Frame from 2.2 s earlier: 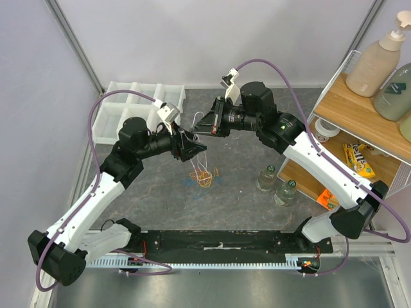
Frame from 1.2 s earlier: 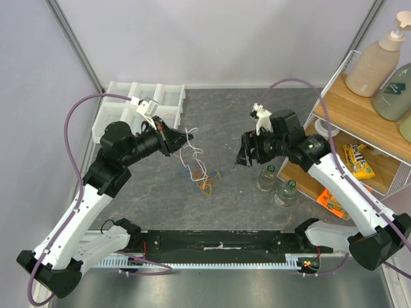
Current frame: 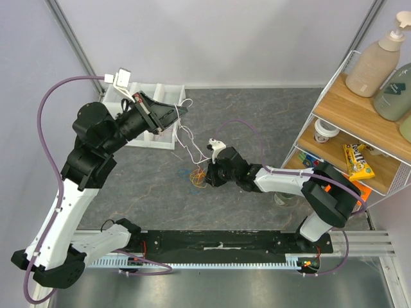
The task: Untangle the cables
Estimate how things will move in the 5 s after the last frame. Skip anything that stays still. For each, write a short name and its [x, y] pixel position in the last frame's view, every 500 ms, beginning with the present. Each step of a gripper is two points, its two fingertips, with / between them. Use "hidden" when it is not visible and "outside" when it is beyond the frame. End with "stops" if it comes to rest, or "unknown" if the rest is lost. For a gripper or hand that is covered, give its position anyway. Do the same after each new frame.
white cable: [189, 136] [165, 129] [153, 125] [156, 118] [131, 100] [129, 101] [130, 110] [134, 122] stops
blue cable: [191, 176] [200, 175] [210, 173] [212, 173] stops
orange cable: [198, 175] [206, 172] [214, 172] stops
yellow cable: [199, 179] [210, 176] [221, 178] stops
robot's left gripper: [186, 108]/[186, 108] [143, 84]/[143, 84] [146, 84]/[146, 84] [135, 88]/[135, 88] [120, 91]/[120, 91] [122, 100]/[122, 100] [120, 108]/[120, 108] [134, 117]/[134, 117] [130, 123]/[136, 117] [127, 114]/[137, 102] [172, 149]/[183, 141]
robot's right gripper: [205, 180]/[205, 180] [221, 176]/[221, 176] [222, 176]/[227, 173] [222, 167]/[229, 162] [232, 156]/[241, 150] [239, 155]/[249, 149] [235, 151]/[244, 145] [234, 150]/[244, 144] [236, 149]/[245, 143] [231, 154]/[242, 147] [221, 175]/[232, 169]

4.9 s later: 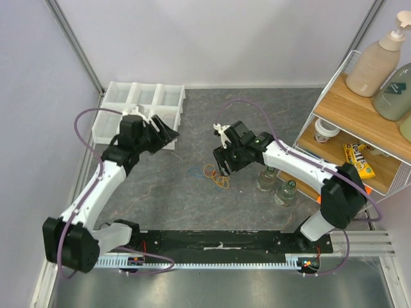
blue cable: [213, 172] [213, 172] [213, 172] [213, 172] [193, 157] [125, 129] [85, 101] [148, 118] [164, 144] [175, 140] [175, 154]
orange cable: [214, 173] [214, 173] [214, 173] [214, 174] [208, 163] [115, 148] [103, 124] [154, 133] [168, 164] [180, 154] [176, 168]
yellow cable: [222, 178] [223, 179] [224, 180] [224, 180] [228, 175] [227, 178] [232, 178] [231, 176] stops
robot's left gripper: [167, 143]/[178, 134] [189, 189]/[199, 180] [199, 190]/[205, 173] [205, 174]/[206, 172] [183, 148]/[183, 148] [112, 110]/[112, 110] [69, 60]/[69, 60] [138, 89]/[138, 89] [158, 115]/[158, 115] [169, 125]/[169, 125] [170, 125]/[170, 125]
robot's right gripper: [221, 174]/[234, 167] [226, 182]/[229, 181] [230, 183]/[230, 183] [230, 185]/[230, 185] [235, 181]/[235, 181] [242, 181]/[242, 181] [241, 182]/[241, 182] [220, 165]/[234, 156] [186, 150]/[196, 144] [185, 159]/[193, 156] [182, 163]/[188, 161]

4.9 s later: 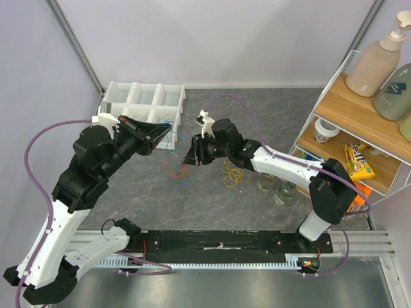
blue cable: [175, 154] [177, 153] [174, 152] [175, 149] [173, 149] [173, 147] [146, 114] [70, 127] [147, 99] [141, 94] [146, 68]
orange cable: [176, 168] [179, 164] [174, 163] [175, 160] [173, 160] [173, 159] [217, 161] [230, 169] [227, 169] [226, 166] [227, 166]
robot's left gripper: [170, 125]/[170, 125] [170, 126]/[170, 126] [167, 125]/[167, 125] [168, 124]/[168, 124] [168, 124]/[168, 124] [166, 124]/[166, 124] [114, 96]/[114, 96] [70, 89]/[70, 89] [137, 85]/[137, 85] [135, 57]/[135, 57] [145, 50]/[145, 50]
robot's right gripper: [183, 163]/[188, 161] [187, 166]/[195, 163] [188, 165]/[194, 162] [181, 170]/[187, 167] [179, 166]/[185, 163] [181, 160]/[181, 160] [224, 161]/[224, 161] [238, 170]/[238, 170] [229, 164]/[229, 164] [223, 150]/[223, 150] [228, 155]/[228, 155]

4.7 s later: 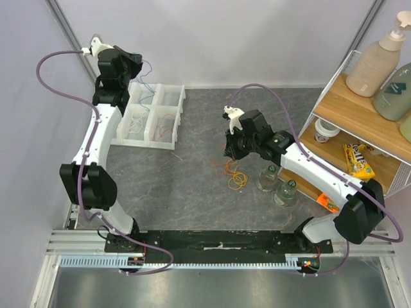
blue cable: [145, 87] [148, 50] [155, 55] [164, 86] [165, 95] [170, 97] [172, 96] stops
orange cable: [225, 166] [228, 165] [229, 164] [229, 164] [229, 164] [228, 164] [227, 165] [217, 164] [210, 167] [209, 168] [196, 173]
yellow cable: [236, 178] [236, 178] [236, 178] [236, 178] [236, 178] [236, 178] [236, 178] [233, 177] [224, 179] stops
robot's left gripper: [140, 56]/[140, 56] [143, 29]/[143, 29] [141, 9]/[141, 9] [168, 63]/[168, 63] [166, 73]/[166, 73] [163, 91]/[170, 84] [154, 100]/[161, 92] [191, 167]/[200, 165] [193, 160]/[206, 168] [204, 155]/[208, 160] [195, 157]/[195, 157]
robot's right gripper: [225, 153]/[225, 153] [230, 153]/[230, 153] [231, 152]/[231, 152] [233, 151]/[233, 151] [233, 152]/[233, 152] [232, 152]/[232, 152] [229, 154]/[229, 154] [210, 150]/[210, 150] [206, 152]/[206, 152] [206, 153]/[206, 153] [219, 142]/[229, 142]

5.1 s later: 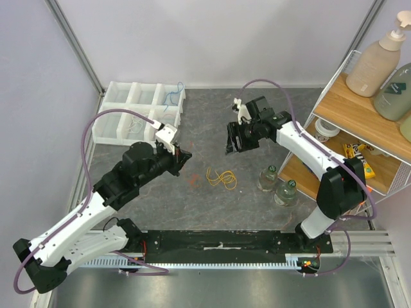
orange cable: [192, 175] [186, 161] [166, 131] [133, 124] [104, 113] [112, 118] [112, 121] [114, 126] stops
yellow cable: [222, 179] [222, 179] [220, 179] [219, 177] [218, 175] [220, 174] [220, 172] [216, 174] [206, 183] [198, 184] [196, 184]
robot's left gripper: [191, 154]/[191, 154] [174, 136]/[174, 136] [153, 110]/[153, 110] [115, 100]/[115, 100] [87, 90]/[87, 90] [93, 98]/[93, 98] [104, 115]/[108, 107] [113, 127]/[123, 110] [169, 181]/[180, 173] [179, 191]/[188, 182] [182, 188]/[188, 179]
robot's right gripper: [226, 154]/[238, 151] [230, 179]/[238, 174] [232, 179]/[232, 179] [229, 174]/[229, 174] [230, 174]/[230, 174] [231, 173]/[231, 173] [230, 170]/[230, 170] [227, 174]/[227, 174] [217, 183]/[217, 183] [207, 183]/[207, 183] [201, 182]/[201, 182]

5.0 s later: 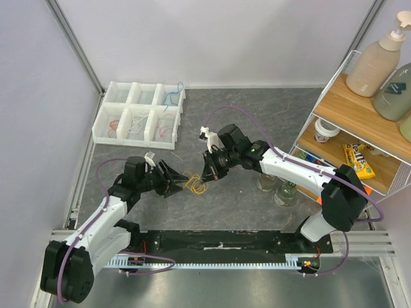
yellow cable: [196, 184] [196, 184] [197, 182] [193, 176] [192, 168] [192, 165] [193, 165] [196, 175] [198, 186] [200, 190] [202, 191]
robot's left gripper: [182, 188]/[188, 179] [183, 181]/[187, 177] [186, 174]/[186, 174] [182, 164]/[182, 164] [180, 157]/[180, 157] [180, 155]/[180, 155] [180, 152]/[180, 152] [180, 155]/[180, 155] [181, 180]/[181, 179] [179, 181]/[184, 176] [186, 196]/[195, 191]
robot's right gripper: [201, 182]/[201, 182] [203, 183]/[203, 183] [204, 184]/[204, 184] [210, 185]/[214, 182] [204, 188]/[212, 182] [206, 172]/[213, 169] [198, 177]/[204, 174] [206, 180]/[206, 180] [217, 190]/[217, 190] stops

